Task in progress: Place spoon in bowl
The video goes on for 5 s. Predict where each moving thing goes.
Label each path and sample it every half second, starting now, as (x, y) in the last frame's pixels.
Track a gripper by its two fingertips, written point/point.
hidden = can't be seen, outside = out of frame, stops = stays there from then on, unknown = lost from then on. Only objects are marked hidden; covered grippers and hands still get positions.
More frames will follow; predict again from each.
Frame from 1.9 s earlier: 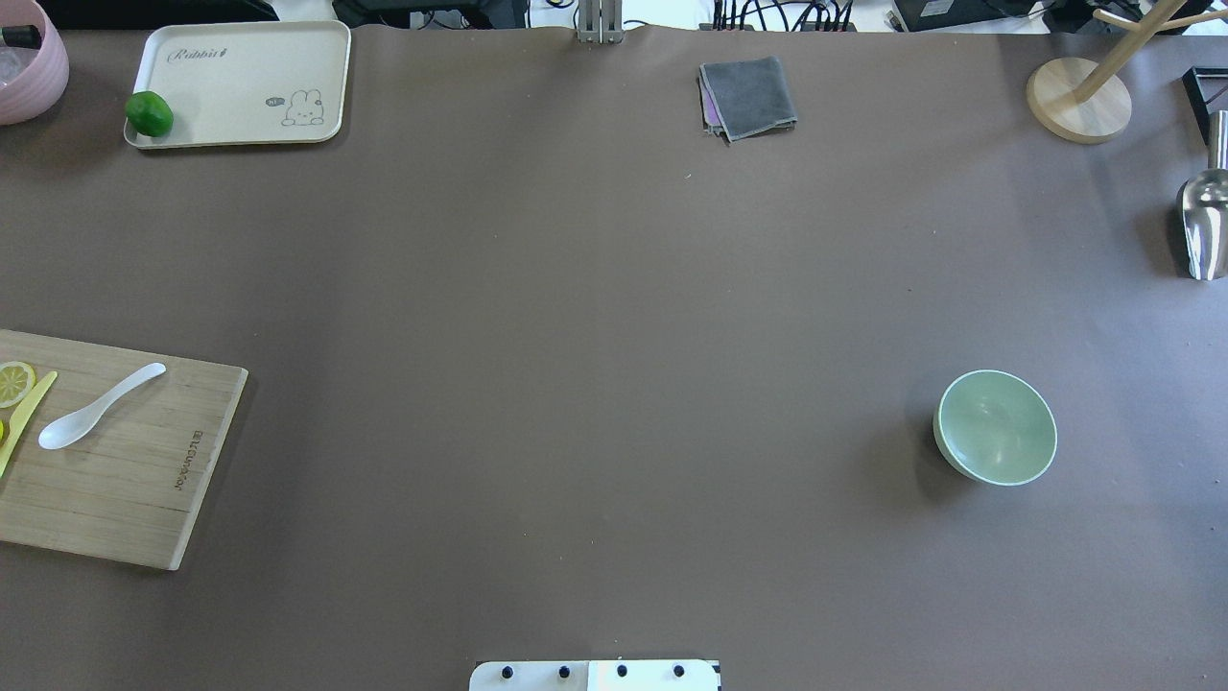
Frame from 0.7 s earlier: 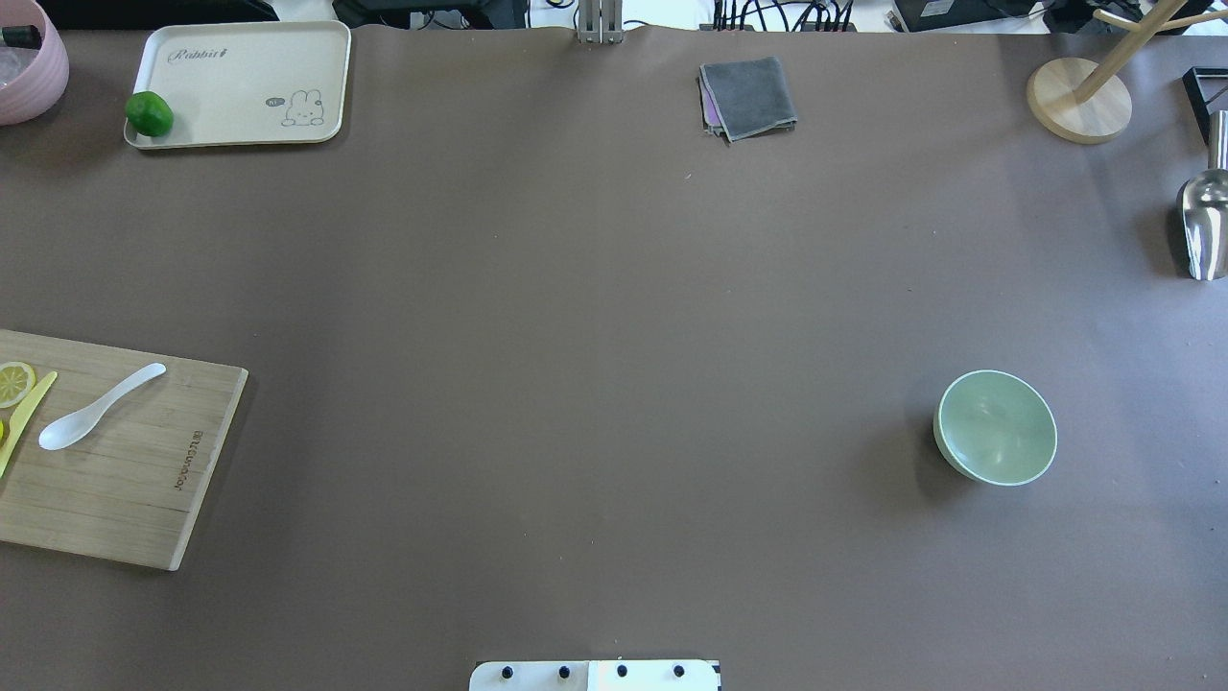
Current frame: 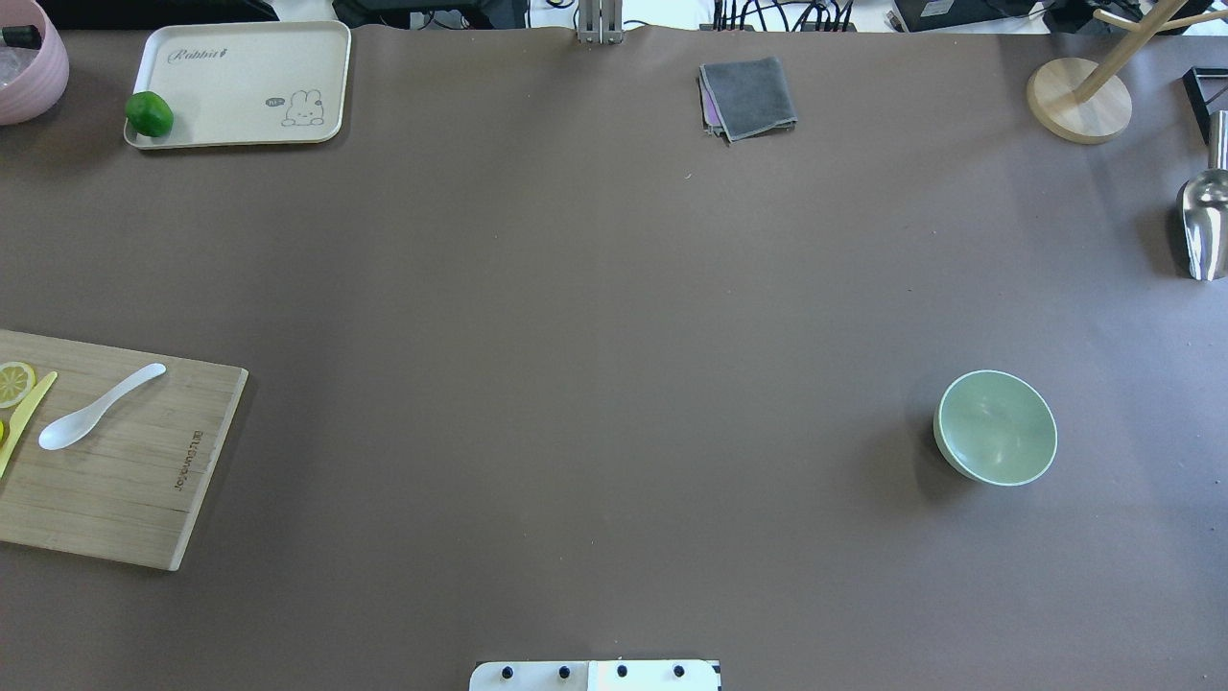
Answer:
robot's right gripper: outside outside outside outside outside (1219, 230)/outside (1129, 255)/(1187, 244) (1044, 320)/(1104, 317) (1003, 384)/(1065, 385) (1010, 428)/(1074, 426) (1009, 438)/(1045, 436)

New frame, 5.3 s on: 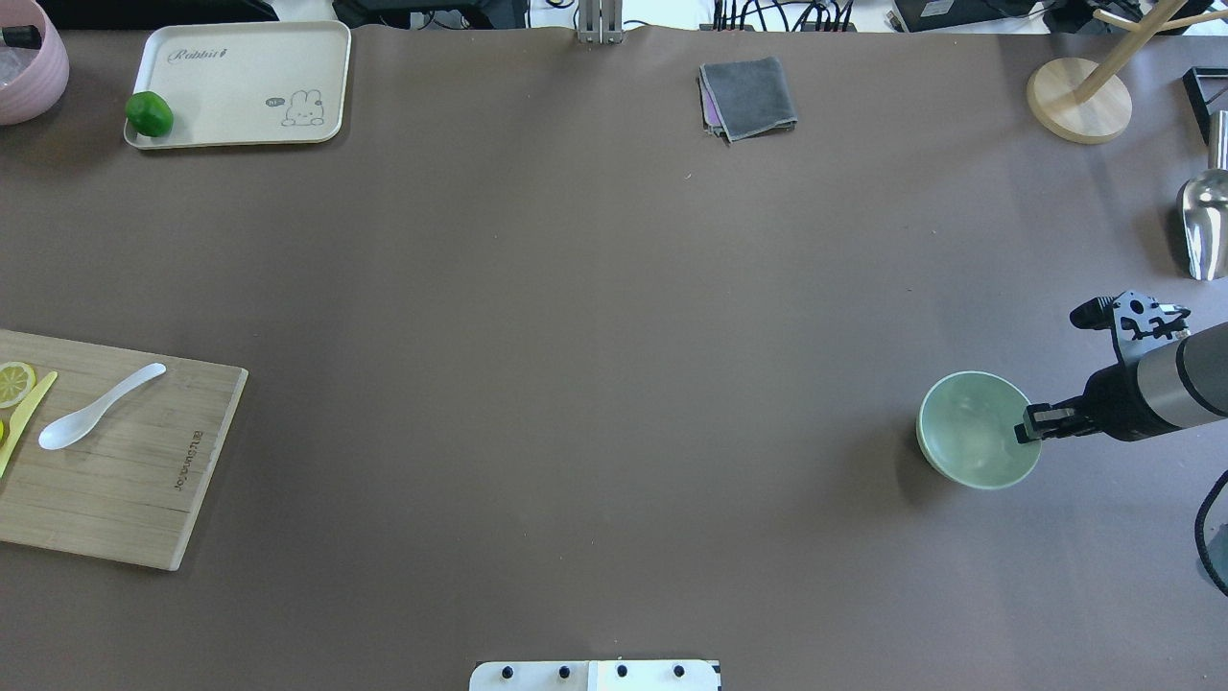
light green bowl: (979, 430) (862, 391) (745, 351) (637, 317) (588, 312) (571, 321) stops
robot's left gripper: outside outside outside outside/(8, 182) outside/(37, 195) (24, 203)/(84, 219) (51, 215)/(108, 231) (81, 264)/(134, 285) (91, 322)/(142, 356) (94, 350)/(142, 389) (117, 367)/(158, 404)
robot's right gripper: (1015, 434)/(1027, 433) (953, 402)/(956, 403) (800, 349)/(803, 350) (688, 327)/(691, 328) (632, 316)/(635, 316) (621, 329)/(624, 329) (610, 329)/(631, 330) (605, 273)/(678, 283) (722, 256)/(795, 265) (787, 238)/(858, 248) (813, 233)/(883, 241)

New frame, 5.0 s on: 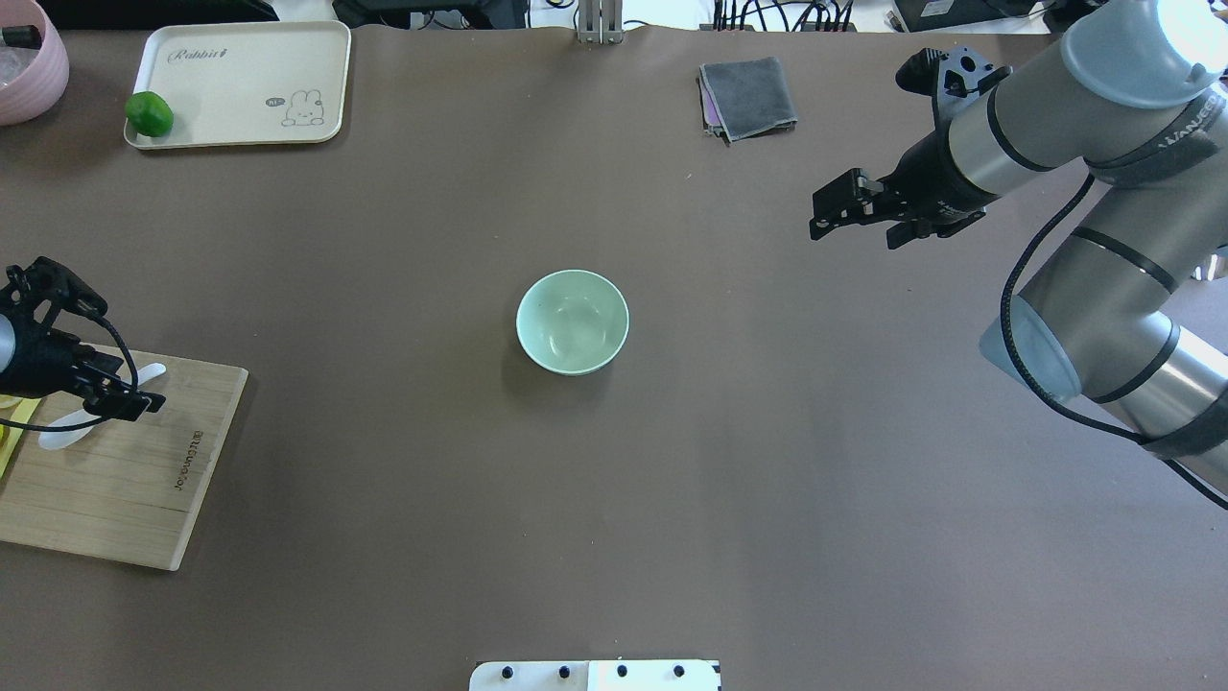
white soup spoon: (96, 409) (97, 411) (117, 405) (210, 370) (365, 312) (484, 278) (563, 271) (578, 293) (581, 312) stops
robot's left gripper: (117, 367)/(158, 404) (138, 383)/(153, 397) (152, 390)/(156, 394) (228, 337)/(233, 341) (395, 263)/(401, 265) (519, 236)/(525, 237) (591, 231)/(598, 232) (599, 256)/(605, 257) (590, 259)/(608, 261) (487, 197)/(554, 207) (218, 119)/(282, 147)
robot's right gripper: (813, 233)/(883, 241) (816, 231)/(886, 239) (817, 232)/(888, 240) (833, 227)/(903, 235) (886, 212)/(958, 220) (948, 197)/(1021, 202) (1010, 204)/(1085, 209) (1033, 207)/(1109, 216) (1038, 208)/(1113, 217) (1089, 231)/(1167, 243) (1170, 264)/outside

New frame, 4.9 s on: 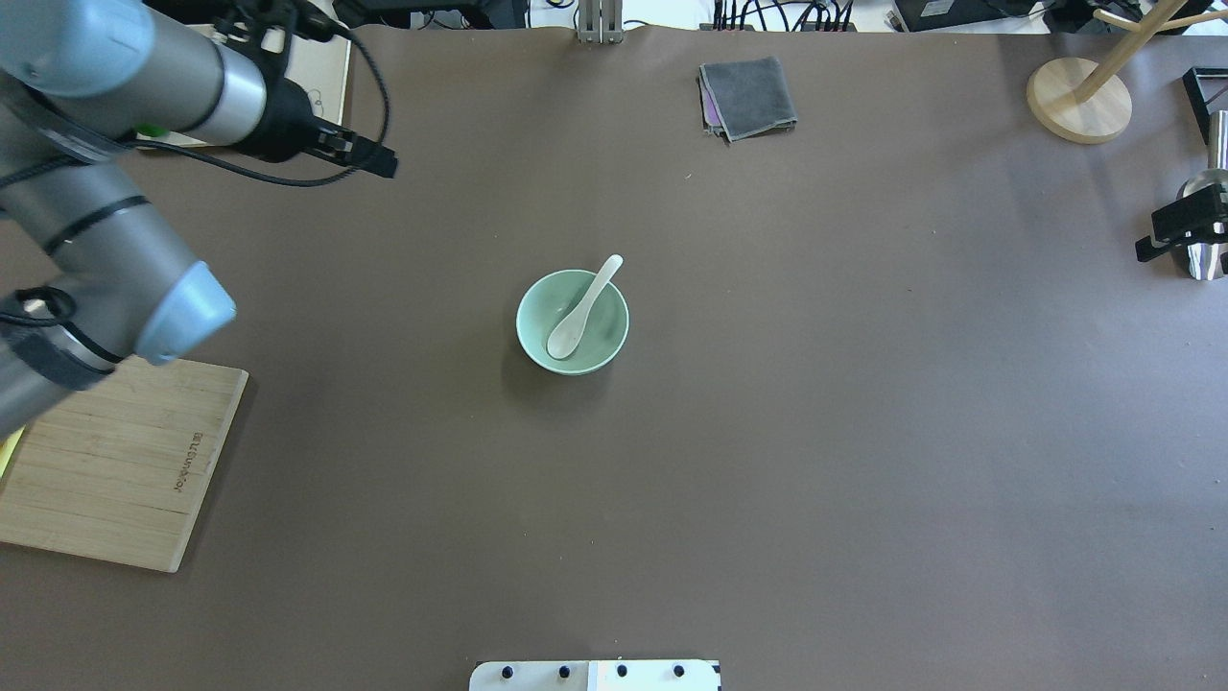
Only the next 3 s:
robot's left gripper: (316, 142)/(382, 166) (6, 125)/(76, 148) outside outside outside outside outside
robot's right gripper: (1145, 255)/(1224, 265) outside outside stops

